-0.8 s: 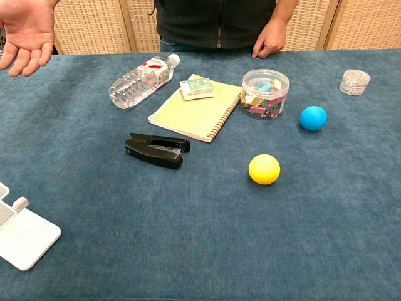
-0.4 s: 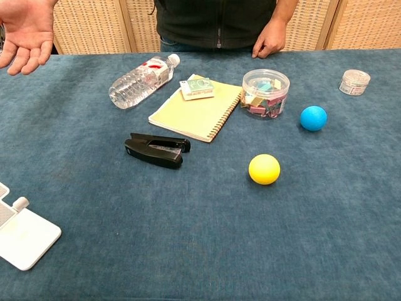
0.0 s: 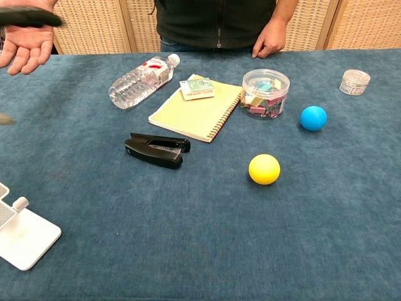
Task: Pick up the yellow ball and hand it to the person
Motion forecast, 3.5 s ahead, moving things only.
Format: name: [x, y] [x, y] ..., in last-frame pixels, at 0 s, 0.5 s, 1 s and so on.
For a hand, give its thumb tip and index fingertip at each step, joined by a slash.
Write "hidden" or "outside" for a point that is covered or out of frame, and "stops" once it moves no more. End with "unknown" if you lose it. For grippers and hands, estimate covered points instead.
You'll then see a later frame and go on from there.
yellow ball: [264, 169] [264, 169] [264, 169] [267, 163] [225, 93] [99, 29] [25, 38] [10, 42]
five-fingered robot hand: [14, 122]/[62, 23] [160, 158]/[221, 91] [233, 182]/[289, 139] [252, 179]/[288, 155] [216, 109]/[242, 86] [93, 47]/[116, 22] [21, 54]/[41, 30] outside
human hand on the left: [0, 23]/[1, 66] [0, 23]/[1, 66] [1, 24]/[1, 67] [1, 25]/[2, 68] [1, 27]/[2, 70] [1, 29]/[2, 72] [0, 27]/[0, 69] [11, 33]/[0, 64]

